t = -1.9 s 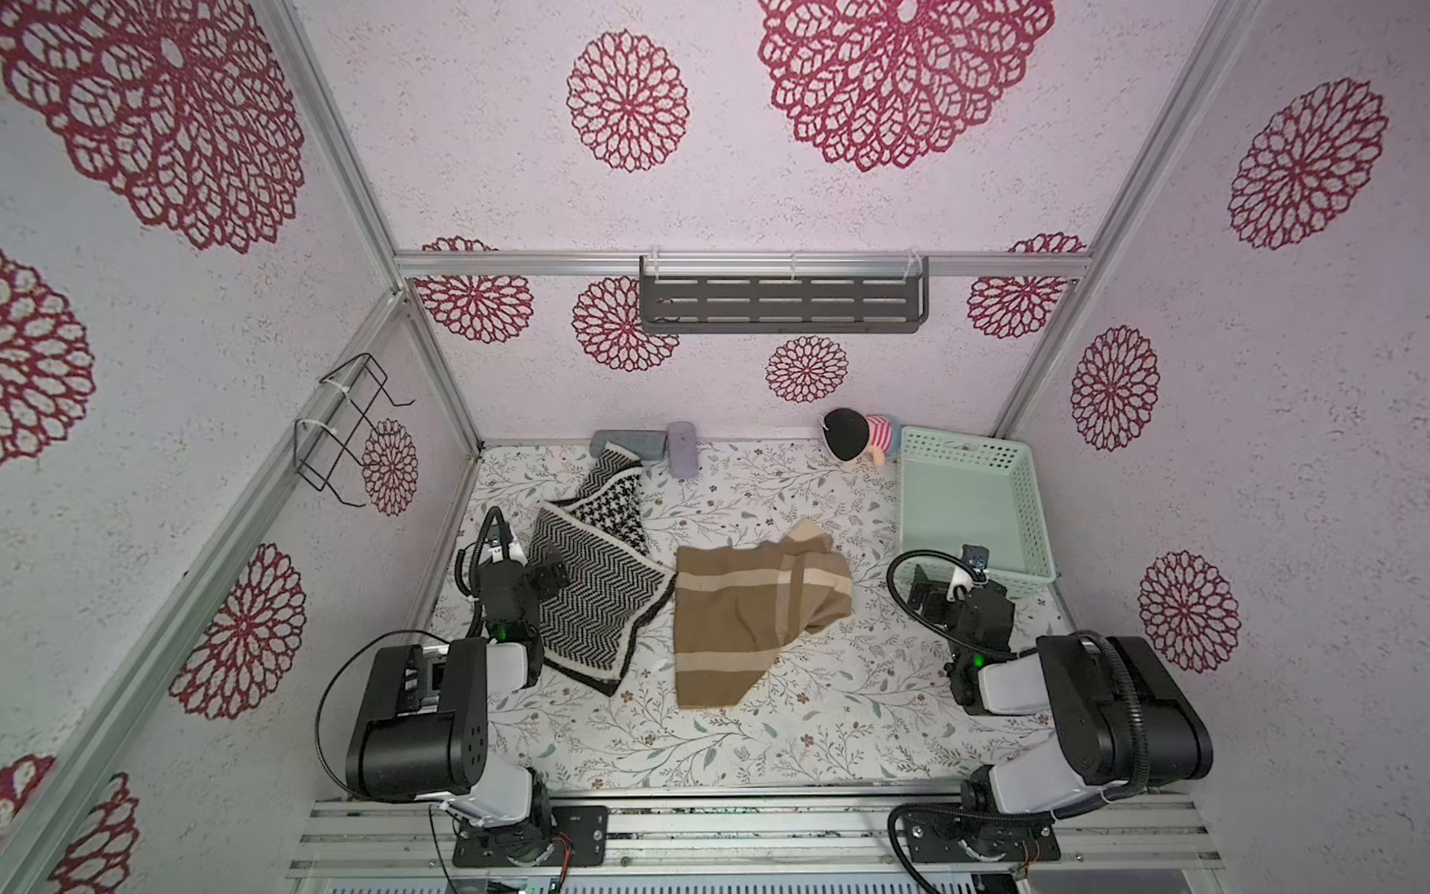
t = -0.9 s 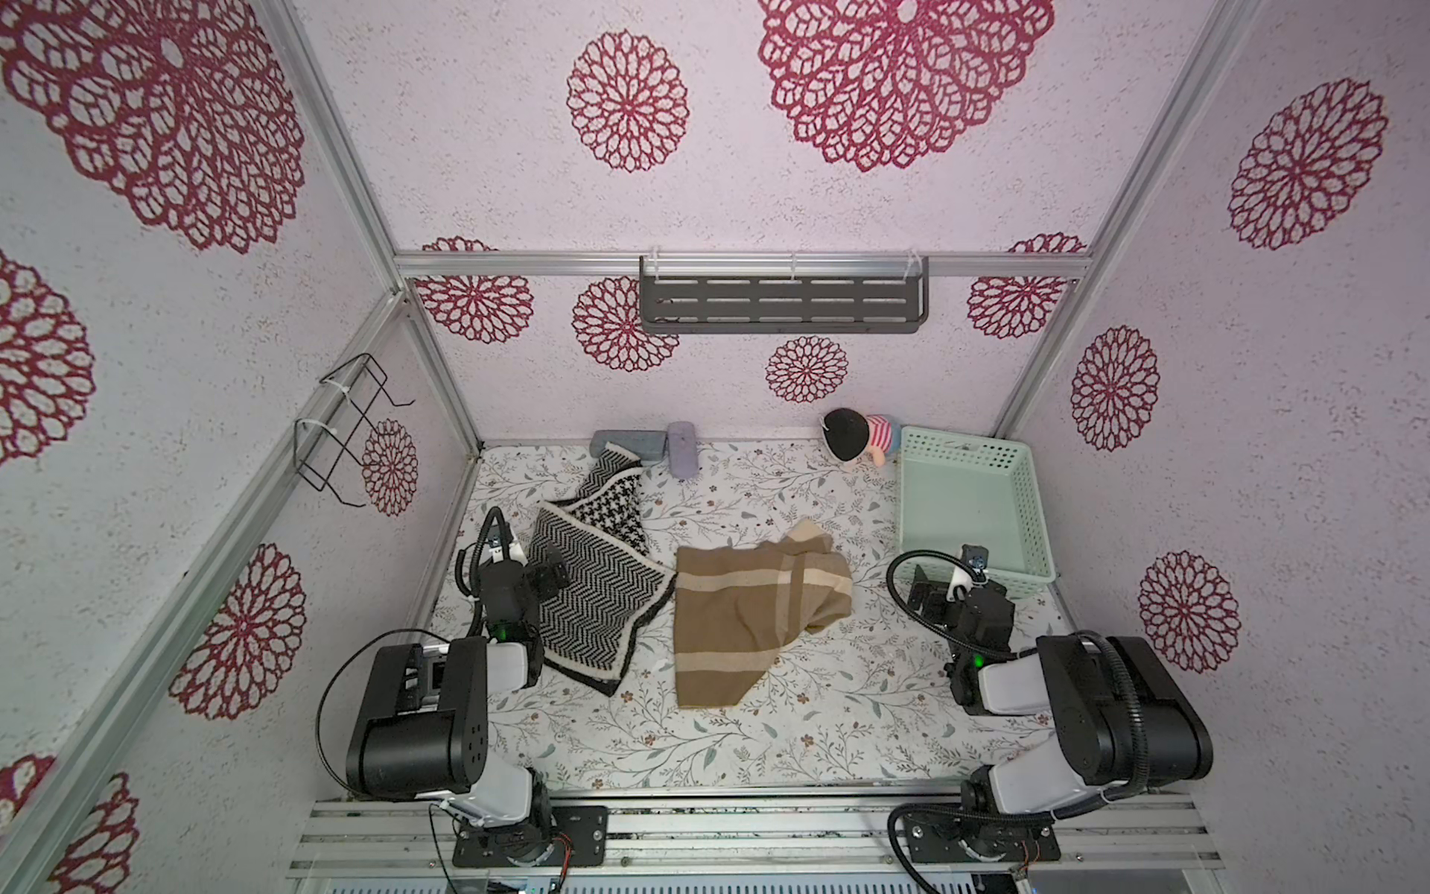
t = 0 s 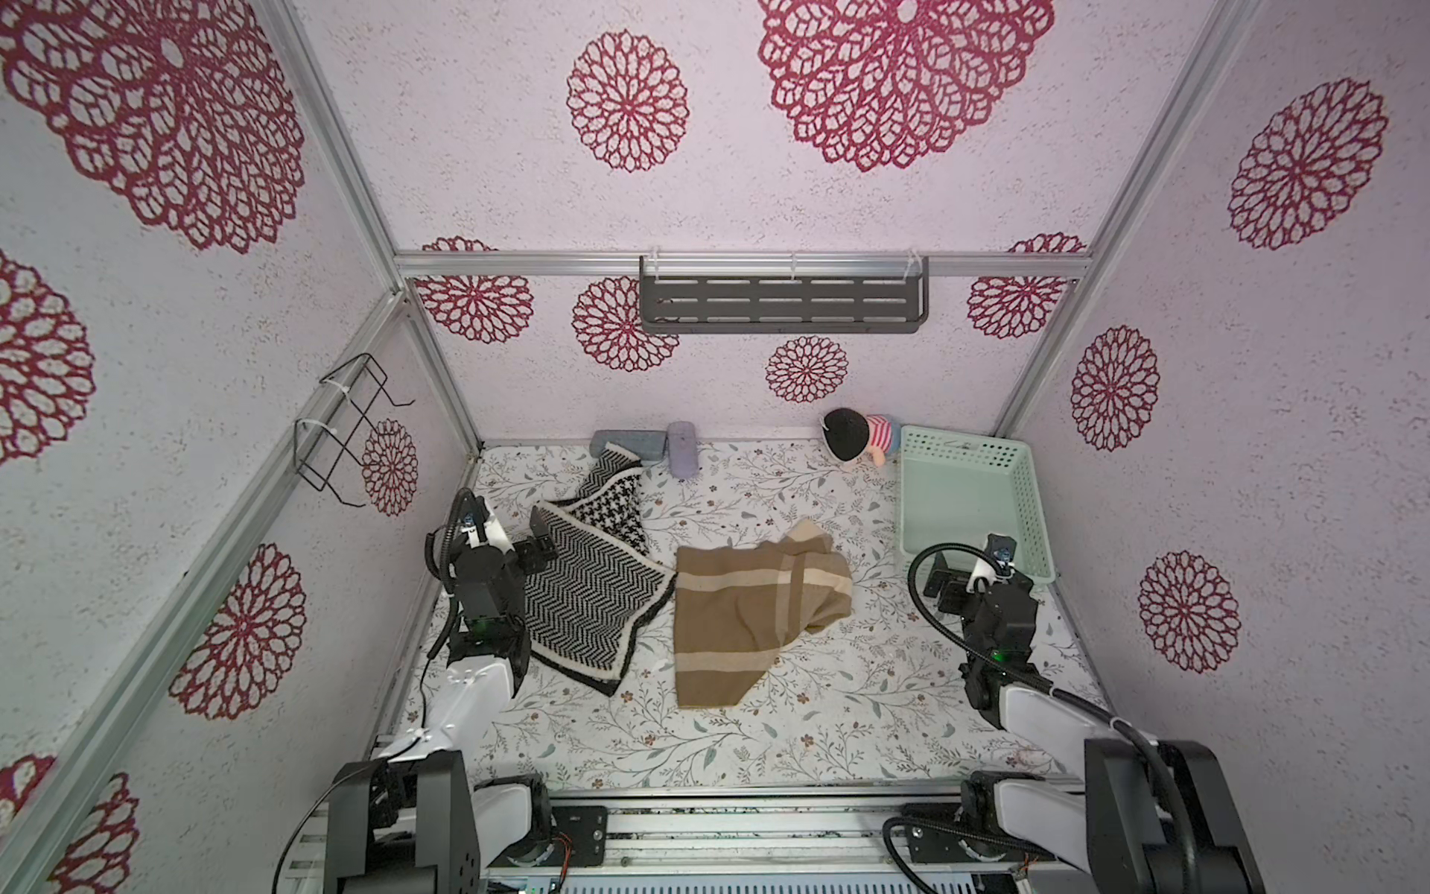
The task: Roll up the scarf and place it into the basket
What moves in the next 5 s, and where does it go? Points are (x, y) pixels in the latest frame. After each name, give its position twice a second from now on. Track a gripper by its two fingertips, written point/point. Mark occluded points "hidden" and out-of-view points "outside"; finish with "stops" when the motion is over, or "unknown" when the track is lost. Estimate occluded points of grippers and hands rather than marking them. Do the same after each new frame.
brown plaid scarf: (751, 608) (751, 608) (751, 608) (751, 608) (721, 574) (691, 541) (739, 585) (771, 603) stops
robot's left gripper: (482, 526)/(540, 511) (643, 488)/(693, 484) (669, 530)/(714, 524) (678, 558)/(708, 554) (690, 491)/(691, 491) (686, 329)/(689, 329) (848, 589)/(853, 592) (813, 575)/(856, 602) (658, 507)/(689, 501) (653, 514)/(681, 509) (665, 525)/(682, 522)
robot's right gripper: (939, 554)/(999, 564) (963, 549)/(1024, 573) (905, 553)/(962, 574) (865, 556)/(921, 572) (866, 542)/(922, 560) (872, 500)/(928, 518) (889, 501)/(944, 519) (880, 541)/(931, 553) (829, 577)/(873, 581) (794, 555)/(831, 558) (760, 533)/(795, 532)

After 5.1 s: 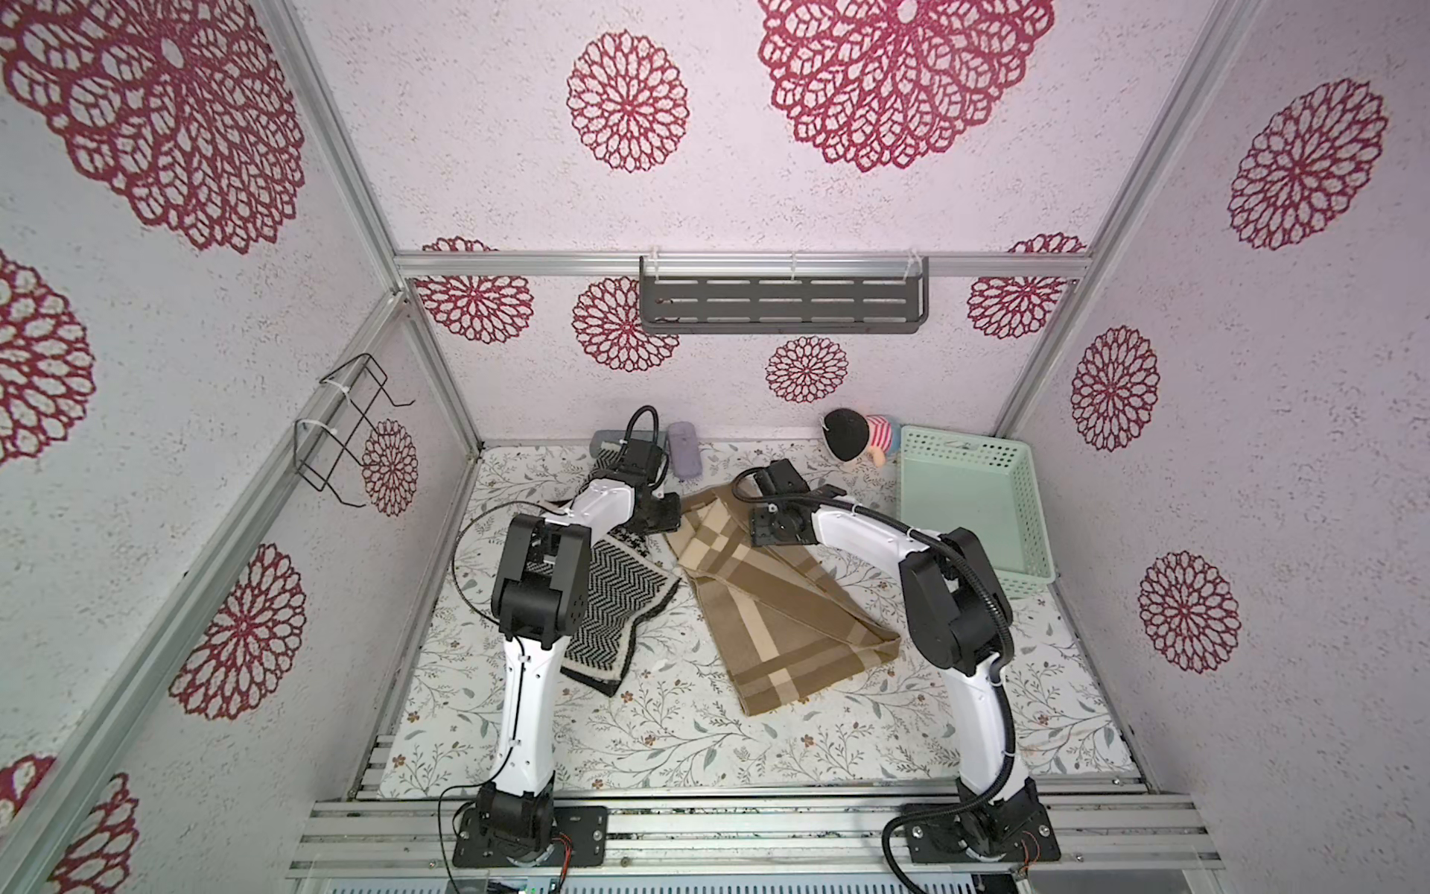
brown plaid scarf: (771, 603) (773, 603) (775, 597) (775, 595) (775, 595) (775, 595) (775, 595) (772, 592) (757, 581) stops
robot's left gripper: (666, 526)/(680, 523) (672, 528)/(674, 528) (660, 531)/(662, 531) (659, 535)/(660, 535) (661, 537)/(662, 536) (661, 536)/(662, 536) (657, 532)/(658, 531) (652, 524)/(653, 524) (654, 494)/(655, 493) (641, 498)/(654, 495) (644, 510)/(674, 502)
robot's right gripper: (755, 531)/(790, 529) (755, 523)/(775, 519) (821, 501)/(833, 501) (789, 529)/(812, 526) (675, 539)/(699, 539) (679, 543)/(703, 544) (693, 551)/(700, 551) (721, 514)/(722, 514) (782, 475)/(790, 474) (816, 464)/(838, 461) (836, 532)/(861, 532)

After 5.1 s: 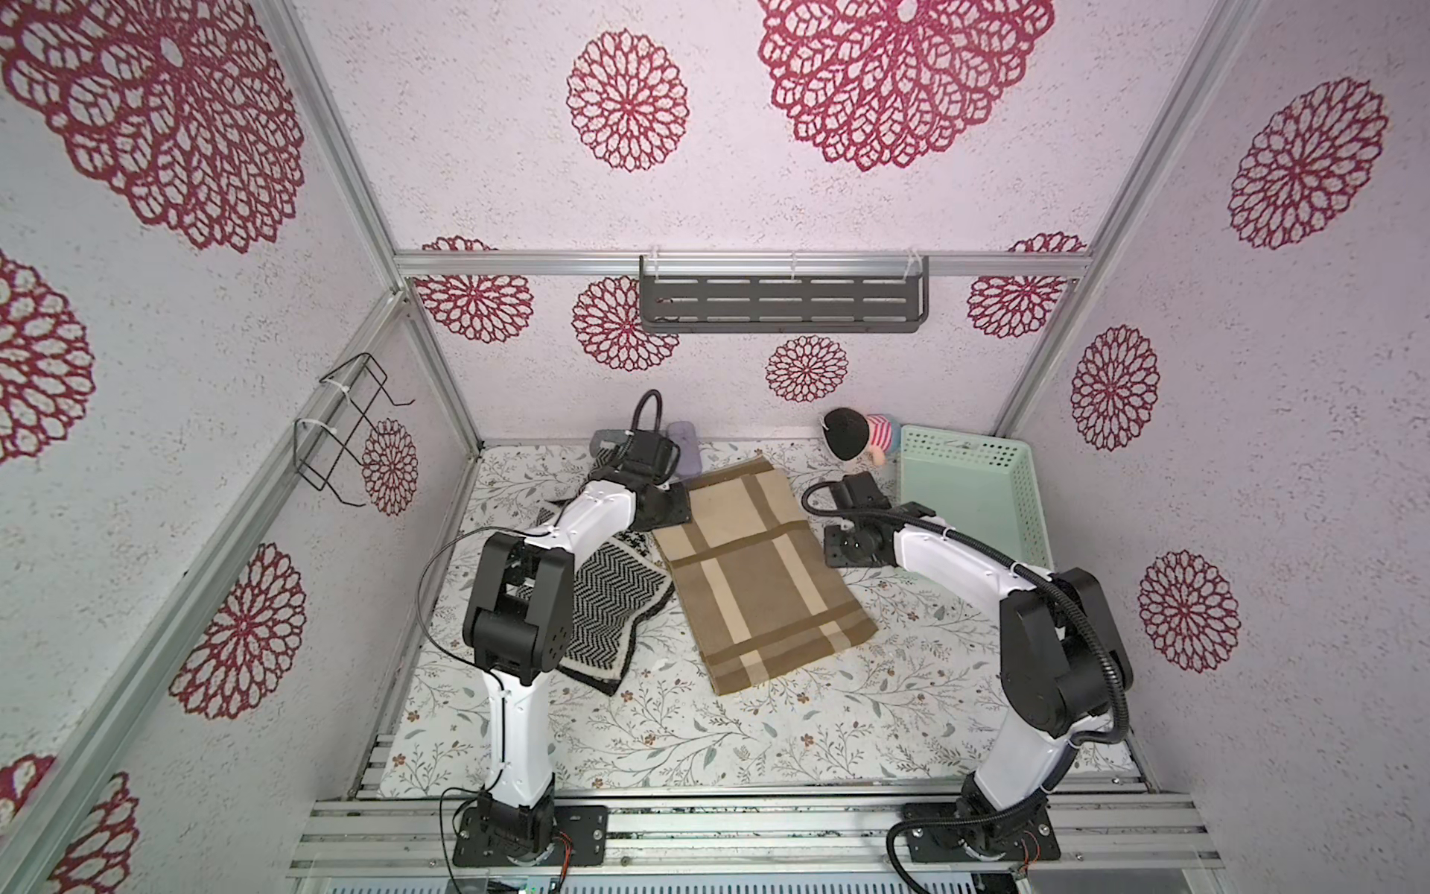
brown plaid scarf: (760, 577) (764, 577) (735, 574) stops
black and white patterned scarf: (597, 574) (597, 574) (585, 572) (583, 572) (563, 572) (551, 571) (545, 570) stops
robot's left gripper: (664, 518)/(691, 512) (693, 542)/(712, 539) (710, 504)/(726, 500) (651, 525)/(668, 519) (582, 537)/(595, 527) (588, 549)/(610, 534) (568, 593)/(610, 560) (591, 602)/(640, 577) (632, 621)/(680, 606) (636, 650)/(670, 630) (647, 642)/(651, 639)
robot's right gripper: (830, 553)/(855, 553) (816, 623)/(835, 624) (744, 651)/(766, 651) (755, 627)/(783, 623) (749, 639)/(776, 631) (727, 694)/(749, 670) (731, 666)/(741, 655) (734, 650)/(735, 649) (742, 636)/(744, 635) (737, 644)/(739, 643) (728, 661)/(729, 661)

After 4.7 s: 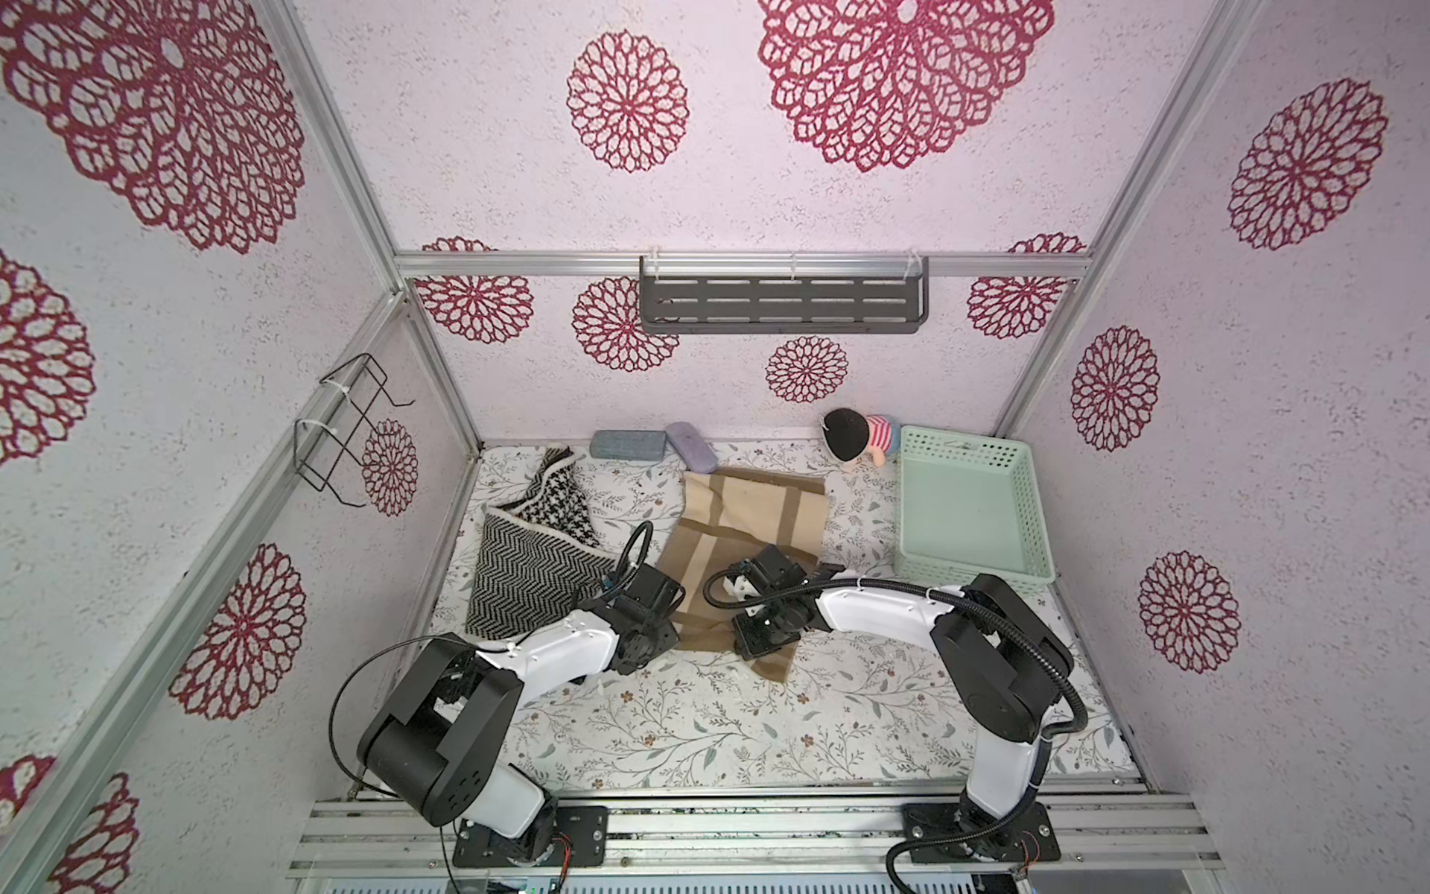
robot's left gripper: (639, 653)/(667, 635) (648, 624)/(649, 623) (658, 588)/(659, 587) (657, 588)/(658, 587) (656, 588)/(662, 585) (661, 584)/(679, 576) (679, 580)/(686, 576) (678, 585)/(686, 581) (677, 587)/(686, 582) (632, 577)/(676, 557) (642, 617)/(693, 605)
robot's right gripper: (736, 651)/(738, 651) (722, 655)/(724, 655) (729, 640)/(732, 640) (738, 631)/(762, 628) (752, 646)/(772, 644) (753, 634)/(776, 633) (769, 615)/(804, 609) (715, 661)/(742, 629) (729, 636)/(743, 617) (727, 635)/(729, 634) (723, 629)/(726, 629)

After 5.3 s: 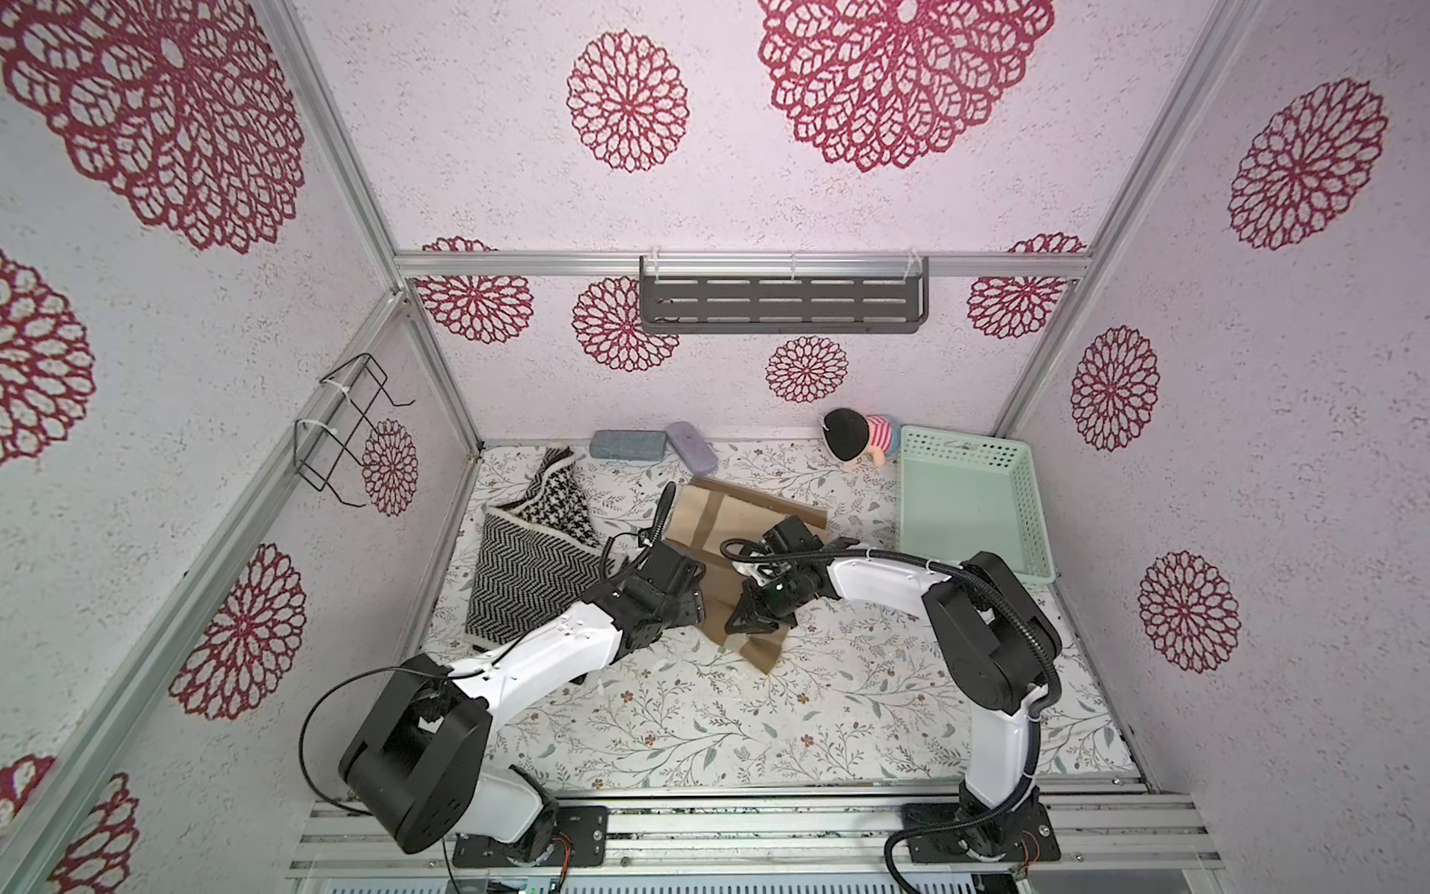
robot's left gripper: (657, 605)/(698, 597) (670, 582)/(695, 576) (661, 579)/(677, 572) (661, 580)/(675, 572) (661, 580)/(675, 572) (660, 580)/(676, 572) (635, 573)/(670, 556) (648, 590)/(680, 577) (691, 564)/(707, 558) (680, 559)/(689, 555) (684, 553)/(692, 550)
robot's right gripper: (728, 629)/(730, 630) (731, 623)/(733, 624) (732, 609)/(750, 610) (727, 616)/(754, 599) (724, 645)/(749, 615) (729, 632)/(749, 603) (728, 627)/(732, 623) (723, 626)/(727, 626) (725, 615)/(729, 616) (727, 603)/(738, 607) (745, 576)/(768, 577)

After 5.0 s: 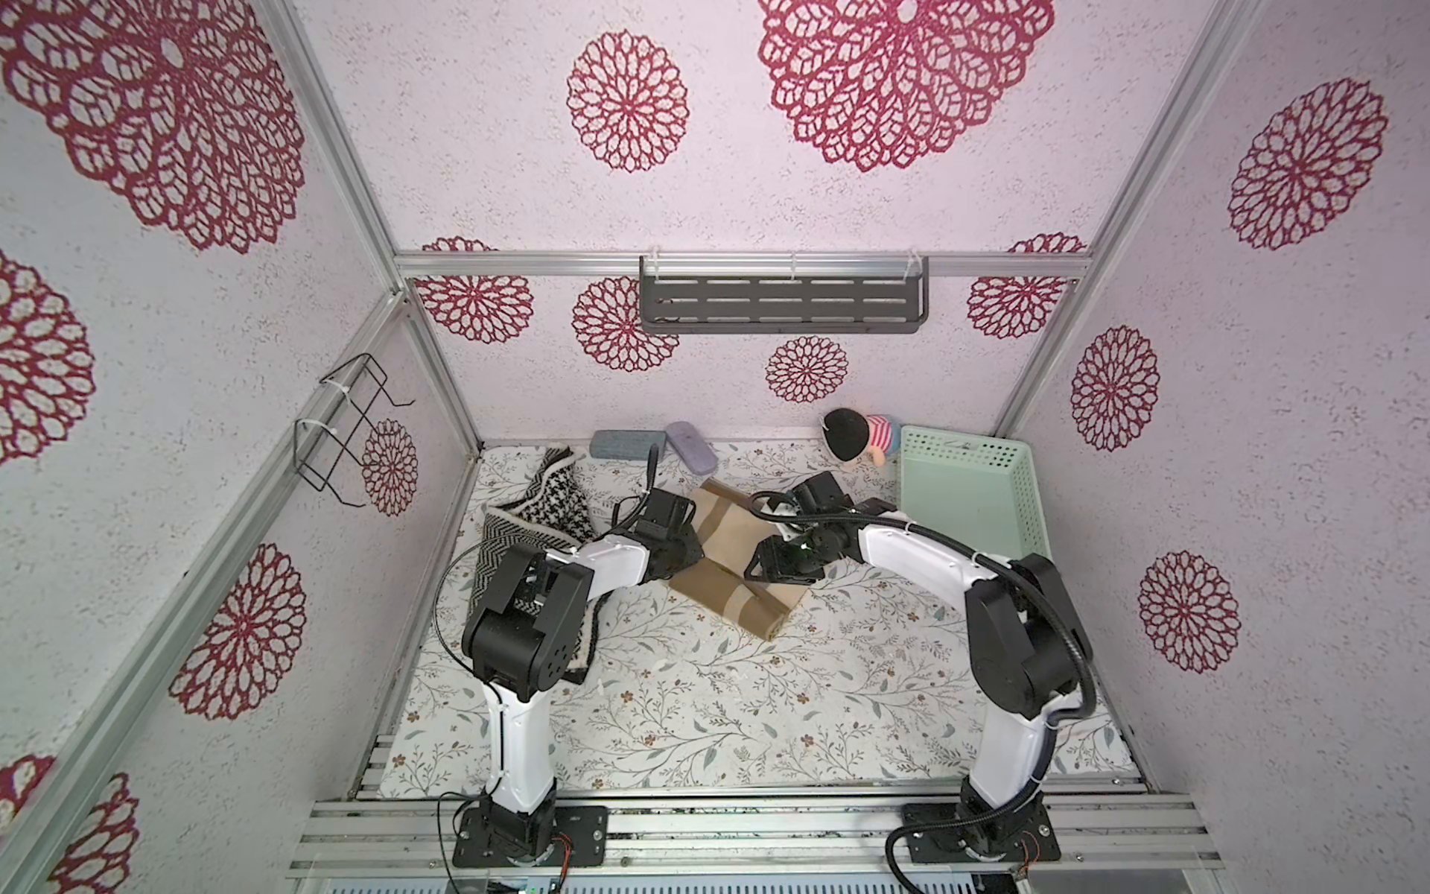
brown plaid scarf: (746, 557) (748, 557) (748, 551) (748, 548) (733, 554) (740, 588) (740, 585) (740, 583) stops
robot's left gripper: (684, 554)/(692, 550) (684, 554)/(693, 550) (684, 550)/(696, 544) (680, 544)/(693, 538) (647, 519)/(670, 507) (681, 563)/(702, 555) (688, 567)/(697, 563) (687, 565)/(696, 561) (687, 565)/(696, 561) (686, 557)/(701, 551) (657, 530)/(686, 516)
robot's right gripper: (744, 578)/(767, 580) (706, 613)/(728, 601) (723, 612)/(755, 589) (738, 601)/(755, 585) (734, 604)/(738, 601) (724, 632)/(728, 632) (722, 622)/(735, 627) (722, 612)/(754, 600) (718, 640)/(750, 611) (735, 625)/(759, 604) (735, 617)/(744, 613)

